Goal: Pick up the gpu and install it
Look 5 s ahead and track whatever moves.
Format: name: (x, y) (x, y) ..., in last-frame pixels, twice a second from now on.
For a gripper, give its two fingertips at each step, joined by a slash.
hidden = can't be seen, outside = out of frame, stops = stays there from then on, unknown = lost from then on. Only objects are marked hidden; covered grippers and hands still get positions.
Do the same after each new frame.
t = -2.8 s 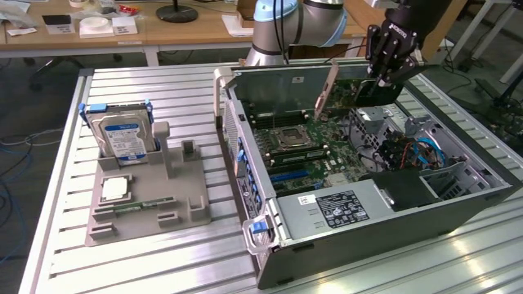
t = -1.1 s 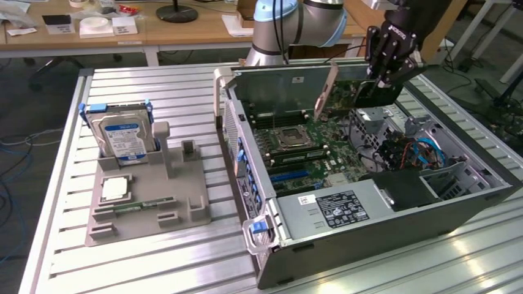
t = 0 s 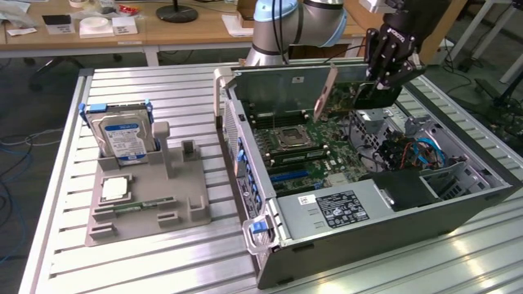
graphics card with metal bracket: (358, 95) (357, 96) (357, 97) (357, 97) (357, 98) (356, 99) (355, 100) (352, 101) stops
gripper: (368, 91)/(372, 97) (367, 92)/(372, 98) (367, 93)/(372, 98) (367, 93)/(371, 99) (366, 95)/(371, 101) (365, 96)/(370, 102) (365, 97)/(370, 103) (363, 98)/(367, 103) (360, 98)/(364, 104) stops

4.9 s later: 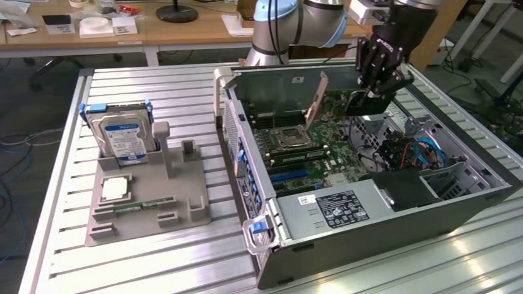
graphics card with metal bracket: (350, 102) (349, 103) (347, 105) (344, 108) (341, 111) (340, 112) (339, 114) (338, 116) stops
gripper: (359, 99)/(364, 104) (359, 99)/(363, 105) (357, 101)/(362, 107) (354, 104)/(358, 110) (349, 108)/(353, 114) (349, 109)/(353, 115) (348, 110)/(352, 116) (347, 113)/(351, 119) stops

